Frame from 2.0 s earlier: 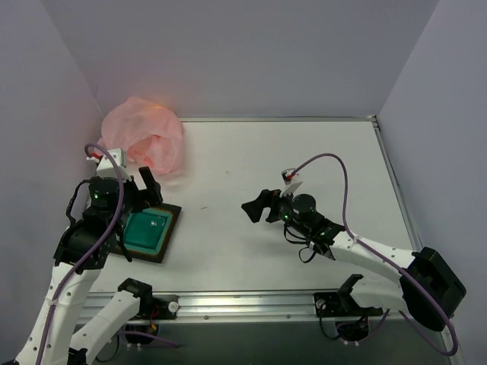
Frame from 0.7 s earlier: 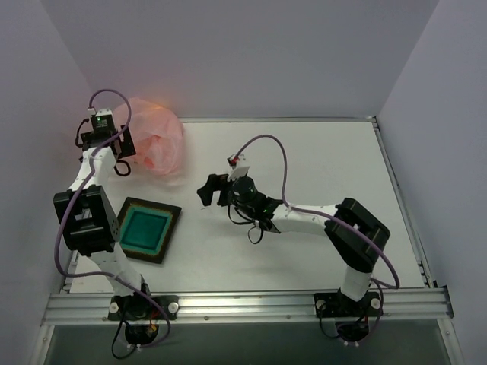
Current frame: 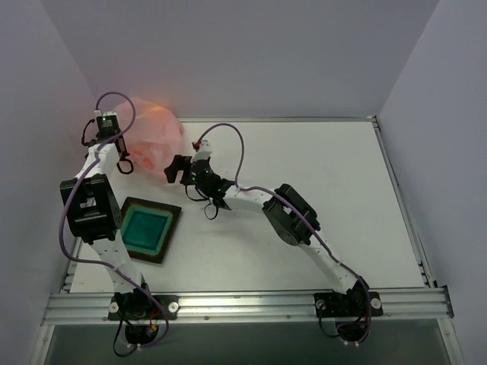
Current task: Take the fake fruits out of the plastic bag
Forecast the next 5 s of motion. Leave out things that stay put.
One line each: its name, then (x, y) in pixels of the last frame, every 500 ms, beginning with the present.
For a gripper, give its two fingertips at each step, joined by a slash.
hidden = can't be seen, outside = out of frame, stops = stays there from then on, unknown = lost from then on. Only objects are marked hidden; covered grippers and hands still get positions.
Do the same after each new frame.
pink plastic bag: (145, 138) (148, 139) (148, 155) (160, 153) (160, 152) (152, 150) (158, 160) (157, 160) (160, 164) (167, 170) (172, 173)
fake orange: hidden hidden (166, 157) hidden hidden hidden hidden hidden (165, 169) stops
robot's left gripper: (117, 157)/(117, 157) (112, 149)/(112, 149) (105, 143)/(105, 143) (118, 144)/(118, 144) (124, 145)/(124, 145) (106, 115)/(106, 115) (128, 148)/(128, 148) (130, 144)/(130, 144) (140, 141)/(140, 141) (156, 132)/(156, 132) (164, 136)/(164, 136)
robot's right gripper: (165, 169)/(184, 169) (179, 167)/(179, 167) (176, 166)/(176, 166) (203, 163)/(203, 163) (194, 174)/(194, 174) (196, 142)/(196, 142) (203, 166)/(215, 164) (185, 130)/(186, 130) (159, 164)/(159, 164) (178, 196)/(178, 196) (173, 171)/(179, 168)

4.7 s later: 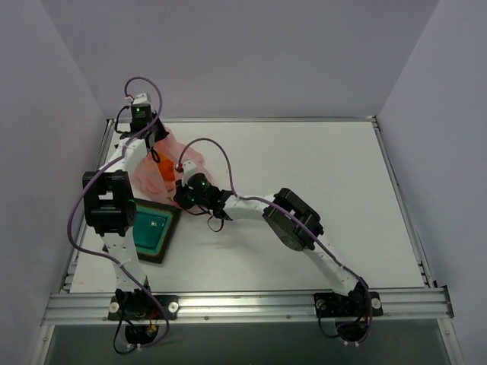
fake orange: (167, 170) (168, 170) (169, 170) (169, 170) (168, 172) (169, 172) (170, 170) (170, 168) (171, 167) (153, 195) (141, 220)
robot's left gripper: (163, 131)/(163, 131) (165, 138)/(166, 138) (143, 131)/(165, 120) (167, 163)/(170, 161) (164, 170)/(173, 165) (156, 169)/(172, 158) (161, 171)/(178, 159) (166, 169)/(179, 159) (162, 162)/(175, 151) (143, 189)/(158, 178) (131, 233)/(149, 214)
robot's right gripper: (174, 197)/(175, 197) (169, 155)/(172, 154) (173, 169)/(188, 162) (179, 161)/(184, 158) (186, 162)/(195, 159) (187, 165)/(200, 159) (186, 166)/(200, 160) (195, 173)/(200, 171) (194, 169)/(198, 168) (195, 168)/(199, 167) (194, 174)/(198, 173)

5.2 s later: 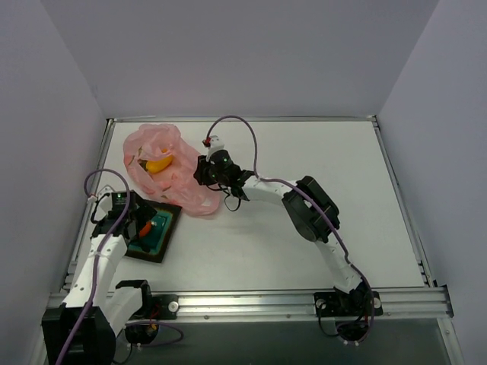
yellow fake mango: (159, 163) (159, 163) (159, 162) (160, 161) (161, 160) (166, 157) (170, 150) (168, 158) (160, 191) (158, 209) (158, 219)
red berry sprig with green leaves: (143, 163) hidden hidden hidden hidden hidden hidden hidden (154, 154) stops
robot's left gripper: (129, 232)/(148, 213) (152, 176)/(167, 168) (159, 159)/(172, 156) (150, 150)/(173, 148) (152, 158)/(175, 158) (157, 164)/(177, 164) (161, 164)/(173, 163) (163, 171)/(175, 166) (154, 210)/(167, 204) (154, 238)/(166, 229) (148, 236)/(167, 222)
robot's right gripper: (195, 175)/(198, 174) (195, 173)/(198, 172) (196, 170)/(199, 169) (194, 170)/(198, 169) (193, 166)/(196, 165) (193, 166)/(196, 165) (194, 169)/(198, 168) (195, 166)/(198, 165) stops

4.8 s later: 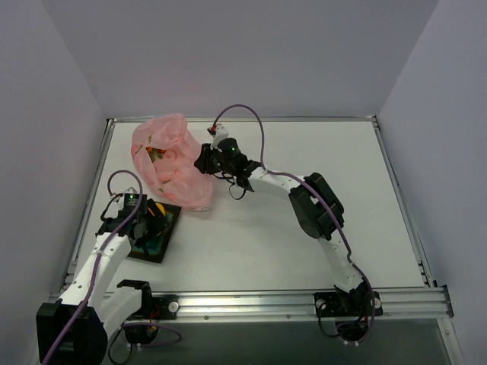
pink plastic bag: (172, 161) (172, 161) (172, 162) (172, 162) (172, 163) (173, 162) (173, 162) (174, 163) (180, 164) (187, 165) (191, 164)
yellow fake mango: (158, 216) (158, 224) stops
red berry sprig with green leaves: (154, 154) (154, 154) hidden hidden hidden hidden hidden (170, 148) hidden hidden hidden
robot's left gripper: (152, 236)/(166, 225) (154, 230)/(168, 219) (175, 174)/(178, 172) (176, 158)/(176, 157) (159, 159)/(172, 153) (159, 147)/(171, 137) (167, 142)/(168, 141) (166, 147)/(166, 147) (170, 163)/(171, 162) (183, 145)/(185, 143) (173, 145)/(185, 138)
robot's right gripper: (195, 163)/(198, 162) (195, 164)/(198, 164) (196, 166)/(199, 165) (195, 167)/(195, 167) (192, 171)/(192, 171) (187, 176)/(187, 176) (188, 181)/(188, 181) (197, 182)/(197, 182) (213, 173)/(213, 173) stops

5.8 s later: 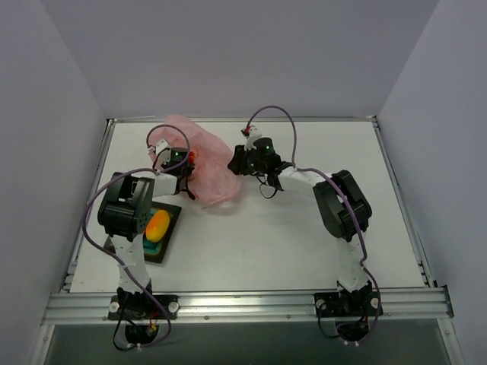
pink plastic bag: (197, 162) (200, 166) (196, 167) (190, 166) (189, 166) (188, 165) (188, 165) (188, 165) (186, 163) (175, 151) (171, 151)
red berry sprig with green leaves: (191, 159) (195, 160) (192, 166) (168, 173) (136, 239) (142, 248) (149, 248) stops
robot's left gripper: (186, 167)/(186, 167) (195, 162)/(195, 162) (202, 153)/(202, 153) (164, 165)/(164, 165) (127, 234)/(127, 234) (133, 242)/(133, 242) (144, 242)/(144, 242) (145, 241)/(149, 237) (136, 237)/(157, 219) (124, 196)/(151, 185) (131, 175)/(160, 170)
robot's right gripper: (227, 166)/(232, 164) (228, 165)/(237, 162) (221, 168)/(221, 168) (218, 169)/(218, 169) (217, 168)/(217, 168) (217, 167)/(217, 167) (217, 167)/(217, 167) (216, 167)/(216, 167) (216, 167)/(216, 167) (197, 146)/(197, 146) (203, 144)/(226, 140)

